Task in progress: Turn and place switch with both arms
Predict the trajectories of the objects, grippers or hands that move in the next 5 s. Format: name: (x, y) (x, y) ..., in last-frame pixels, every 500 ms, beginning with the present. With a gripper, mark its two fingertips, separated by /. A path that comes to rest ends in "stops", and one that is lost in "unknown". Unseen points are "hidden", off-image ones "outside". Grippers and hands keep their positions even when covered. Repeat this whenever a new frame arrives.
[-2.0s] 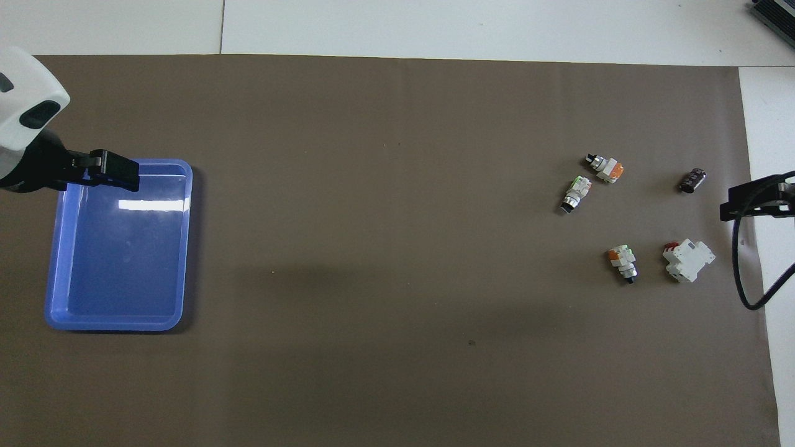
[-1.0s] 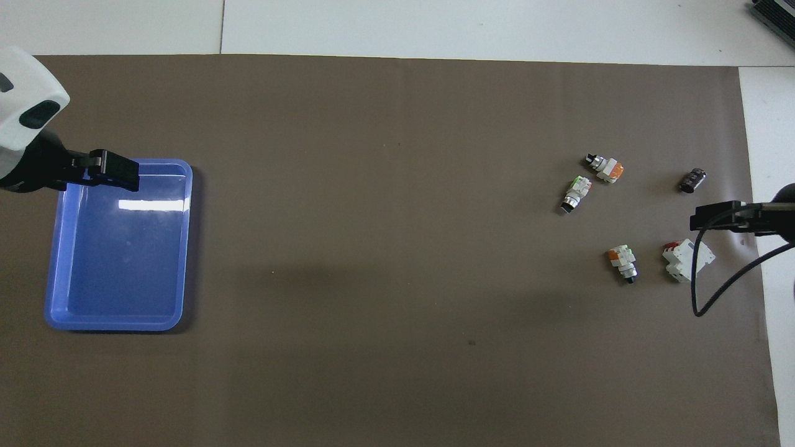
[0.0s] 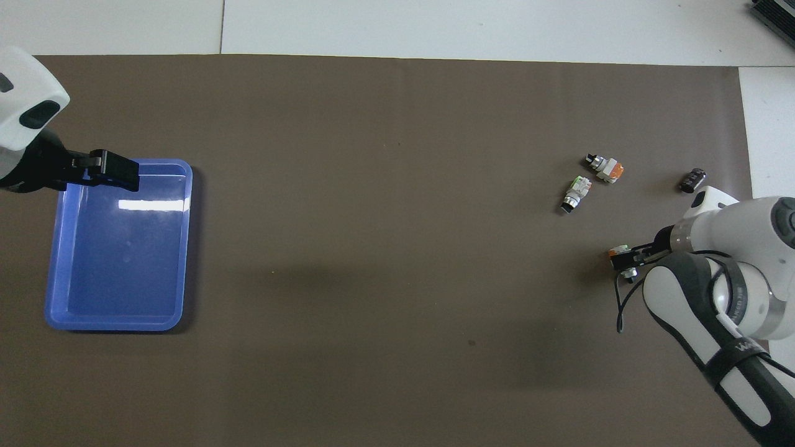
white and orange selector switch with black knob: (622, 262) (622, 262) (623, 259) (594, 235) (530, 199) (380, 181) (319, 181) (299, 192) (293, 196) stops
robot's left gripper: (131, 182)/(63, 182) (131, 182)/(63, 182) (131, 182)/(63, 182) (131, 182)/(63, 182) (131, 182)/(63, 182) (132, 187)/(64, 187) (139, 199)/(72, 200) (185, 200)/(138, 207) (208, 186)/(175, 194) (230, 198)/(205, 202) (241, 192)/(219, 192)
robot's right gripper: (652, 249)/(612, 261) (641, 257)/(606, 270) (626, 260)/(613, 264) (602, 241)/(588, 236) (498, 194)/(490, 177) (362, 181)/(362, 159) (308, 188)/(310, 164) (284, 202)/(287, 179) (279, 204)/(281, 182) stops

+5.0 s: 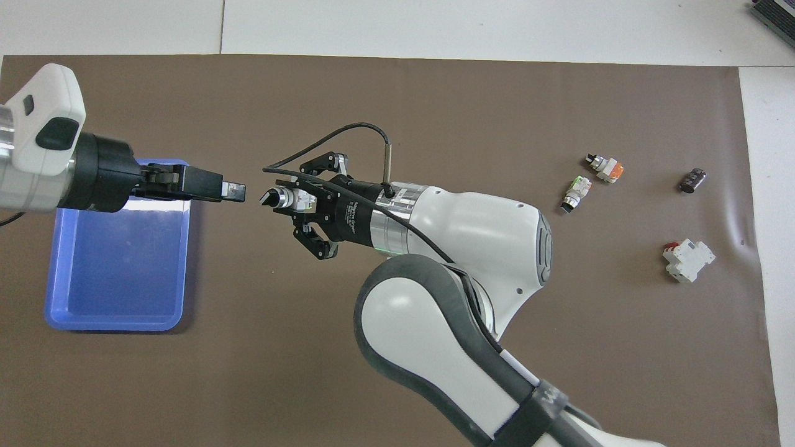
white and orange selector switch with black knob: (289, 199) (282, 206) (282, 206) (284, 204) (286, 202) (287, 202) (287, 202) (286, 205) (283, 210) stops
robot's left gripper: (240, 191)/(218, 192) (258, 193)/(240, 189) (259, 203)/(246, 198) (263, 212)/(251, 206) (266, 215)/(254, 208) (271, 204)/(258, 197) (271, 198)/(260, 193) (270, 199)/(263, 195) (268, 204)/(261, 200) (265, 208)/(259, 206) (263, 207)/(259, 209)

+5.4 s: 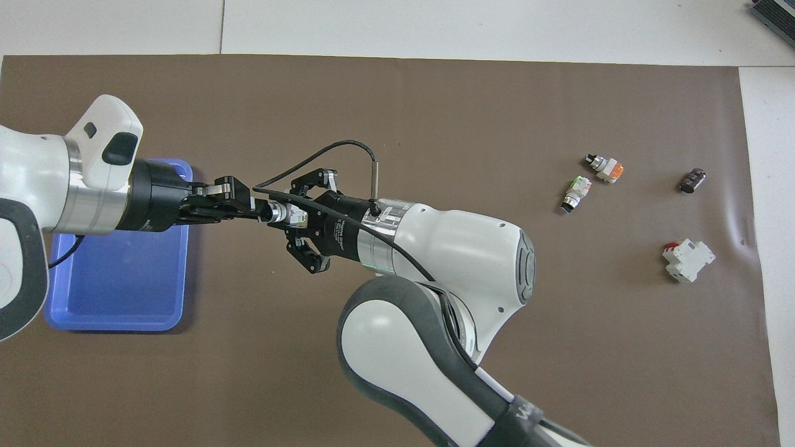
white and orange selector switch with black knob: (282, 214) (282, 214) (282, 214) (287, 212) (290, 210) (291, 209) (287, 212) (284, 215) (287, 207) (198, 228) (131, 244)
robot's left gripper: (263, 207)/(258, 209) (263, 206)/(258, 210) (262, 205)/(258, 210) (265, 204)/(262, 210) (268, 200)/(265, 207) (269, 199)/(267, 205) (295, 210)/(293, 217) (297, 210)/(294, 216) (247, 193)/(245, 199) (177, 211)/(174, 216) (104, 242)/(100, 246)
robot's right gripper: (270, 220)/(272, 198) (270, 220)/(272, 198) (271, 220)/(272, 198) (274, 218)/(275, 196) (277, 215)/(279, 193) (278, 213)/(280, 191) (271, 228)/(274, 184) (279, 235)/(281, 174) (281, 234)/(283, 173) (323, 220)/(320, 159) (467, 184)/(443, 140)

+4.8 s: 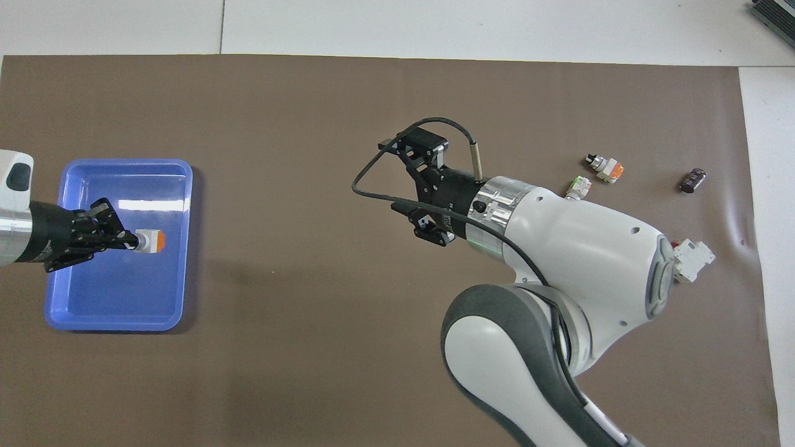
white and orange selector switch with black knob: (144, 241) (112, 247) (77, 253) (77, 255) (90, 271) (83, 277) (82, 279) (104, 258) stops
robot's left gripper: (133, 233)/(129, 238) (96, 245)/(91, 248) (59, 249)/(54, 251) (65, 257)/(59, 259) (73, 267)/(67, 269) (65, 274)/(59, 275) (59, 277)/(53, 279) (47, 268)/(35, 270) (90, 229)/(76, 230) (132, 216)/(112, 216) (127, 217)/(55, 215)
robot's right gripper: (390, 202)/(380, 146) (539, 180)/(497, 154) (648, 182)/(592, 166) outside/(736, 199) outside/(750, 200) outside/(745, 205) outside/(744, 206) outside/(739, 206) outside/(732, 206) (794, 216)/(723, 207) (794, 216)/(723, 207)

